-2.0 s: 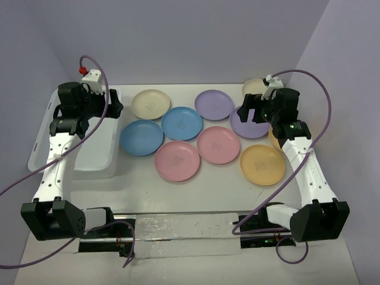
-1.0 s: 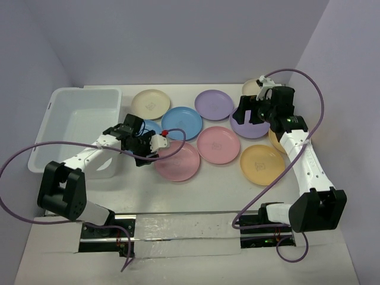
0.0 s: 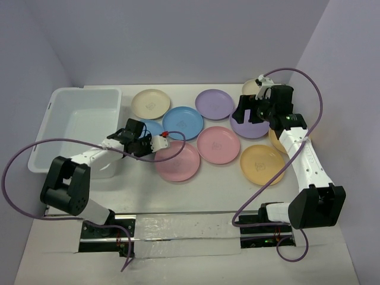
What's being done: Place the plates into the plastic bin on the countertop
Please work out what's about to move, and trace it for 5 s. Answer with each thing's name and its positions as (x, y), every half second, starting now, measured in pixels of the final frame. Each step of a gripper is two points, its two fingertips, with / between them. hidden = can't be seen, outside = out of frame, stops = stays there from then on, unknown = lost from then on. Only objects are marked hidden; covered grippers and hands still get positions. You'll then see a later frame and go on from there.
blue plate: (143, 137) (141, 94) (99, 115) (92, 133) (96, 137) stops
blue plate: (183, 123) (183, 123) (183, 123) (183, 123) (183, 123) (183, 123) (184, 123) (184, 121) (185, 113) (104, 81) (91, 124)
robot's left gripper: (148, 152)/(148, 152) (152, 116)/(152, 116) (101, 115)/(101, 115) (103, 128)/(109, 129) (129, 104)/(142, 116) (170, 132)/(174, 141) (189, 132)/(191, 138) (192, 137)/(194, 140) (193, 131)/(193, 131) (135, 80)/(135, 80) (103, 129)/(103, 129)

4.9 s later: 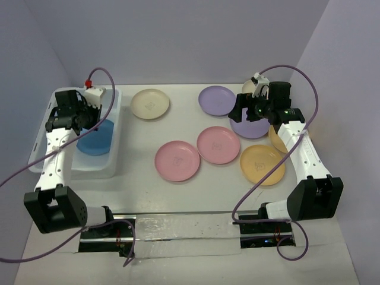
blue plate: (88, 116) (95, 132) (96, 135) stops
pink plate: (177, 161) (177, 161) (177, 161) (177, 161) (178, 157) (165, 129) (104, 113) (94, 119) (95, 131) (95, 135) (95, 135)
robot's left gripper: (100, 121)/(100, 121) (105, 129)/(111, 131) (131, 100)/(143, 113) (174, 171)/(175, 184) (179, 178)/(179, 180) (169, 149)/(169, 149) (109, 121)/(109, 121) (98, 136)/(98, 136) (98, 131)/(101, 143) (69, 61)/(86, 83) (182, 132)/(182, 147)

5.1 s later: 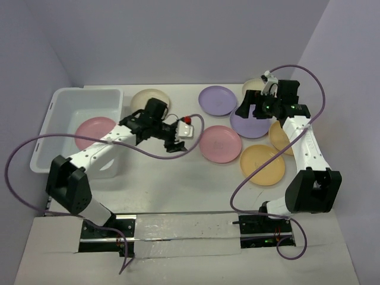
pink plate: (220, 144) (220, 144) (211, 141) (157, 126) (85, 107) (93, 122) (95, 128) stops
cream plate: (150, 104) (150, 104) (150, 104) (150, 104) (150, 104) (150, 104) (150, 104) (150, 104) (150, 104) (155, 102) (149, 62)
robot's left gripper: (189, 137)/(188, 151) (208, 153)/(205, 162) (206, 157)/(206, 157) (159, 101)/(159, 101) (98, 114)/(98, 114) (101, 127)/(105, 132) (86, 82)/(99, 96) (151, 97)/(156, 107) (160, 110)/(164, 116) (163, 115)/(163, 115) (157, 77)/(157, 77)

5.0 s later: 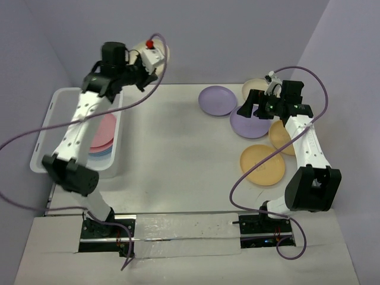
cream plate: (148, 58) (80, 92) (89, 117) (94, 128) stops
purple plate: (217, 100) (217, 100) (217, 100) (217, 100) (217, 100) (217, 101) (219, 102) (214, 105) (185, 119) (182, 139) (178, 140)
robot's left gripper: (157, 77)/(157, 77) (93, 107)/(93, 107) (100, 120)/(101, 121) (93, 99)/(108, 108) (100, 91)/(115, 102) (104, 95)/(119, 106) (103, 95)/(118, 105) (98, 89)/(115, 96) (110, 91)/(127, 96) (145, 123)/(156, 129) (152, 129)/(160, 134)
robot's right gripper: (238, 112)/(253, 113) (234, 113)/(250, 113) (233, 114)/(249, 113) (223, 109)/(240, 105) (211, 109)/(222, 102) (208, 115)/(216, 109) (211, 117)/(214, 113) (206, 114)/(206, 114) (185, 144)/(185, 144) (186, 161)/(186, 161) (182, 164)/(182, 164)

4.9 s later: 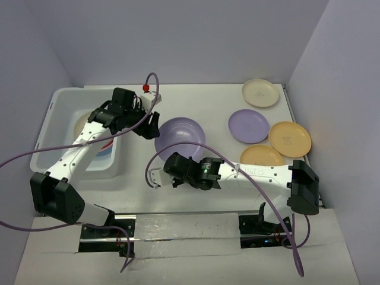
purple plate: (180, 141) (172, 138) (138, 119) (95, 111) (91, 130) (93, 131) stops
purple plate: (249, 126) (249, 126) (249, 126) (249, 126) (249, 126) (248, 125) (242, 125) (187, 135) (183, 146) (179, 146) (172, 142)
robot's left gripper: (151, 129)/(160, 135) (159, 134)/(159, 134) (124, 109)/(124, 109) (59, 109)/(59, 109) (60, 131)/(75, 127) (55, 120)/(75, 116) (52, 105)/(73, 101) (112, 97)/(128, 102) (149, 128)/(159, 134) (156, 135)/(163, 139) (158, 134)/(158, 134)
robot's right gripper: (183, 164)/(183, 164) (181, 166)/(181, 166) (185, 166)/(186, 144) (216, 139)/(229, 123) (223, 142)/(235, 132) (230, 138)/(237, 133) (228, 135)/(228, 134) (186, 160)/(186, 159) (186, 169)/(186, 169) (183, 170)/(183, 170) (183, 176)/(181, 161)

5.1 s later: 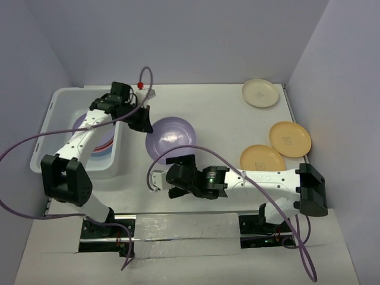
purple plate: (171, 141) (86, 106) (85, 121) (94, 129) stops
yellow plate: (262, 165) (262, 165) (262, 165) (262, 165) (259, 164) (244, 156) (202, 147) (189, 148) (183, 147) (169, 138) (78, 105)
robot's left gripper: (152, 130)/(152, 130) (62, 107)/(62, 107) (61, 126)/(62, 125) (60, 120)/(77, 117) (56, 113)/(75, 110) (54, 107)/(75, 104) (93, 102)/(109, 105) (153, 132)/(164, 140) (163, 132)/(168, 136) (151, 125)/(151, 125) (56, 105)/(56, 105)
robot's right gripper: (184, 177)/(183, 156) (217, 158)/(231, 142) (231, 164)/(247, 155) (236, 164)/(249, 157) (235, 166)/(242, 163) (222, 163)/(223, 163) (200, 168)/(200, 168) (194, 170)/(194, 170) (190, 171)/(189, 171) (193, 176)/(193, 155) (236, 137)/(254, 123)

